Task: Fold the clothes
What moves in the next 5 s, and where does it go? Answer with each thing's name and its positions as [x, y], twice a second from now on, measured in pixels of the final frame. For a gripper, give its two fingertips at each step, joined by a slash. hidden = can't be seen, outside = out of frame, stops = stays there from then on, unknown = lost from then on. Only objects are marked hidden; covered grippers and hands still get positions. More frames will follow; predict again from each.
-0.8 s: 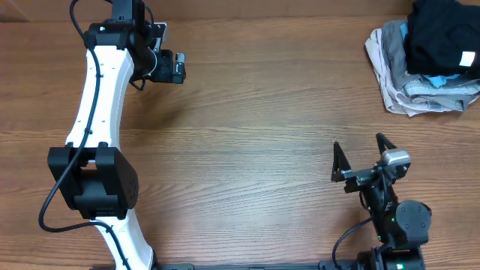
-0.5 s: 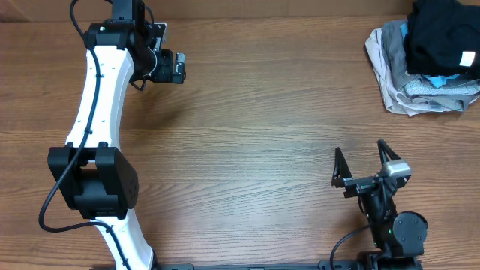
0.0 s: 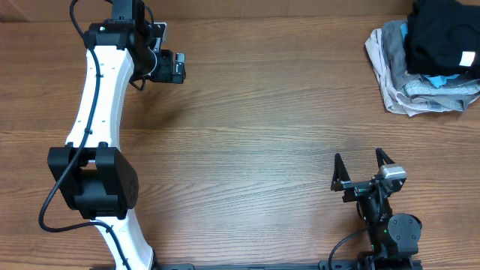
robot's left gripper: [148, 74]/[183, 74] [148, 74]/[183, 74] [148, 74]/[183, 74] [154, 52]/[196, 58] [98, 20]/[158, 31] [121, 105]/[168, 113] [129, 138]/[173, 145] [135, 150]/[177, 157] [140, 155]/[180, 162] stops

